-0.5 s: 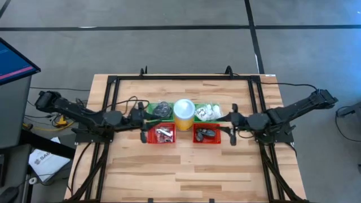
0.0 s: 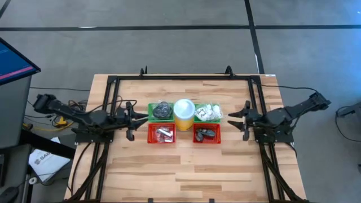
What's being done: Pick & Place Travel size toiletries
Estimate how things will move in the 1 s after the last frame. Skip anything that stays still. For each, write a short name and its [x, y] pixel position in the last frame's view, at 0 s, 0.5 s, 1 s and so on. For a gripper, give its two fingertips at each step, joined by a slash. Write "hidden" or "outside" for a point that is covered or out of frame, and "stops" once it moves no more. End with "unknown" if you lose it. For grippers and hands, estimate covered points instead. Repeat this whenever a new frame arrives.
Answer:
robot's left gripper: [149, 116]/[150, 119] [143, 116]/[143, 119] [141, 116]/[141, 119]
robot's right gripper: [227, 121]/[227, 115] [232, 120]/[232, 115] [235, 121]/[235, 116]

